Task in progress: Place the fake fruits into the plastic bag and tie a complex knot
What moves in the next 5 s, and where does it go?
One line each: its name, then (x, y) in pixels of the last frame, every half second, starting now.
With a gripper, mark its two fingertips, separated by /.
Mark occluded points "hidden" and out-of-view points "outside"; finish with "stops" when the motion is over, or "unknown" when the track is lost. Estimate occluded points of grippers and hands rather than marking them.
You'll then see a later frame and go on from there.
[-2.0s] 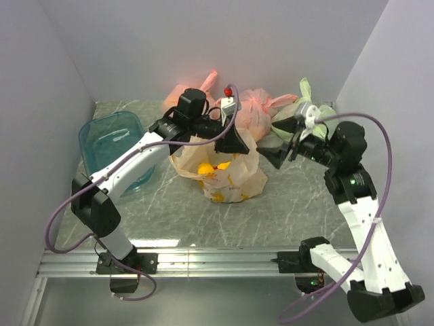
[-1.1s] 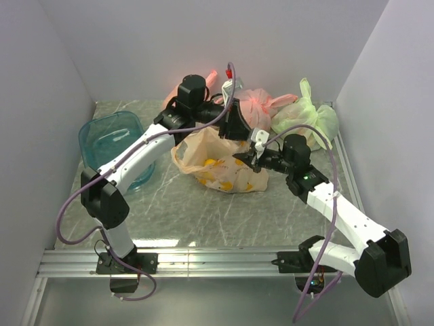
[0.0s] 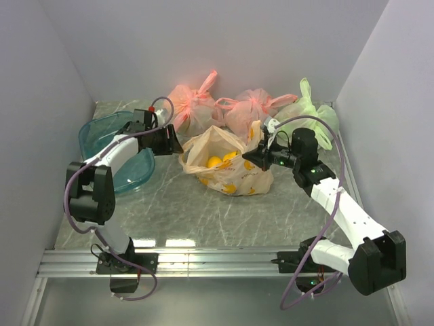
pale orange plastic bag with banana print: (227, 163) (228, 162) (227, 157) (228, 164) (225, 177) stops
robot's left gripper: (173, 153)/(183, 151) (185, 152)/(185, 152) (173, 110)/(173, 110) (179, 139)/(179, 139) (174, 165)/(174, 165) (173, 149)/(173, 149) (186, 148)/(186, 148) (183, 149)/(186, 150) (185, 141)/(186, 141) (189, 142)/(189, 142) (185, 136)/(185, 136)
robot's right gripper: (243, 155)/(243, 155) (245, 153)/(245, 153) (260, 137)/(260, 137) (258, 153)/(258, 153) (253, 167)/(253, 167) (257, 155)/(264, 155) (232, 141)/(244, 122) (198, 153)/(199, 149) (196, 148)/(197, 147) (185, 156)/(192, 136) (175, 163)/(182, 149)

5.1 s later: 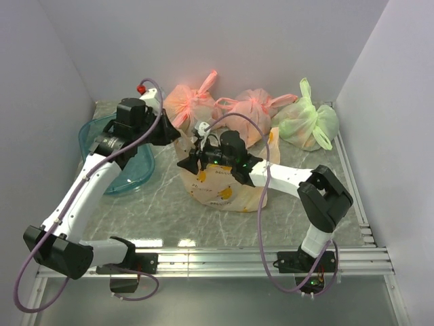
robot's left gripper: (180, 134)/(180, 134) (159, 133)/(174, 135) (165, 155)/(175, 169) (190, 161)/(191, 163) (190, 159)/(190, 159) (189, 160)/(189, 160) (182, 165)/(182, 165) (182, 166)/(182, 166) (183, 164)/(183, 164) (185, 162)/(185, 162) (188, 160)/(188, 160)
robot's right gripper: (177, 164)/(183, 153) (186, 172)/(186, 172) (182, 174)/(182, 174) (183, 179)/(184, 176) (202, 167)/(207, 157) (213, 176)/(213, 176) (214, 175)/(216, 173) (209, 172)/(216, 161) (217, 165)/(227, 152) (262, 157)/(277, 151) (256, 155)/(256, 155)

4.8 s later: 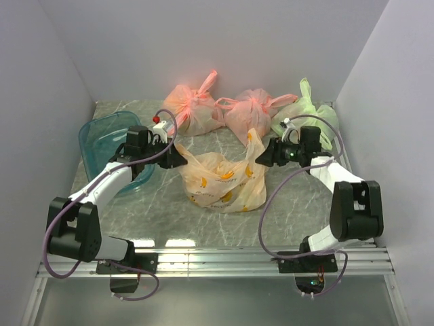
robot's left gripper: (187, 162)/(187, 162) (203, 156)/(203, 156) (221, 175)/(221, 175) (225, 171)/(225, 171) (224, 166)/(224, 168) (209, 159)/(210, 164) (226, 160)/(226, 160) (201, 154)/(201, 164) (221, 162)/(221, 162) (228, 158)/(228, 158) (194, 125)/(200, 133)
robot's right gripper: (256, 160)/(263, 158) (233, 158)/(233, 158) (226, 161)/(226, 161) (225, 173)/(226, 167) (222, 173)/(222, 173) (222, 174)/(222, 174) (220, 172)/(220, 172) stops

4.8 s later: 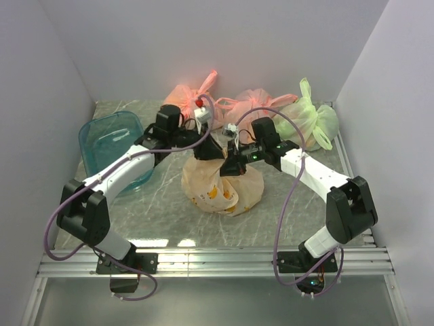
robot's left gripper: (224, 152)/(225, 156) (190, 130)/(195, 137) (200, 140)/(203, 144) (203, 146)/(203, 146) (208, 164)/(208, 164) (228, 178)/(228, 178) (220, 170)/(220, 170) (225, 177)/(225, 177) (227, 179)/(227, 179) (227, 179)/(227, 179) (234, 179)/(234, 179)
robot's right gripper: (216, 174)/(216, 173) (217, 172)/(217, 172) (218, 173)/(218, 173) (218, 172)/(218, 172) (216, 166)/(216, 166) (219, 167)/(219, 167) (218, 167)/(218, 167) (217, 167)/(221, 168) (241, 167)/(251, 162) (236, 161)/(236, 161) (229, 182)/(232, 179)

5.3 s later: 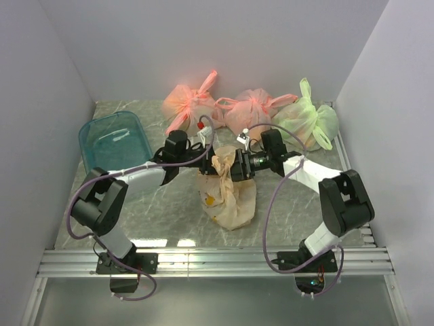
robot's left gripper: (230, 173)/(230, 173) (234, 176)/(234, 176) (235, 185)/(235, 185) (235, 186)/(235, 186) (236, 186)/(236, 186) (233, 183)/(233, 183) (233, 173)/(233, 173) (234, 169)/(234, 169) (237, 177)/(237, 177) (238, 183)/(238, 183) (240, 187)/(240, 187)
robot's right gripper: (222, 181)/(227, 181) (213, 178)/(216, 179) (225, 181)/(232, 179) (236, 178)/(246, 176) (237, 176)/(240, 176) (223, 169)/(234, 167) (229, 168)/(242, 162) (226, 188)/(235, 185) (214, 178)/(222, 178) (210, 178)/(219, 177) (217, 187)/(227, 183)

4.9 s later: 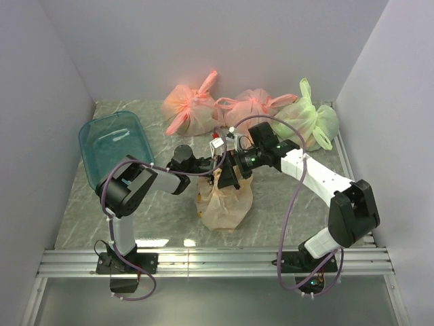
robot's left gripper: (240, 187)/(240, 187) (240, 188)/(240, 188) (240, 187)/(240, 187) (240, 186)/(240, 186) (240, 186)/(240, 186) (240, 187)/(240, 187) (240, 187)/(240, 187) (216, 164)/(217, 167) (202, 170)/(203, 178) (216, 173)/(218, 175) (200, 170)/(200, 170)
robot's right gripper: (216, 187)/(226, 182) (229, 184)/(238, 180) (244, 181)/(248, 180) (242, 179)/(245, 180) (239, 181)/(241, 182) (240, 184)/(242, 184) (241, 185)/(241, 185) (242, 182)/(242, 182) (241, 182)/(241, 182) (240, 182)/(240, 182) (255, 180)/(255, 180)

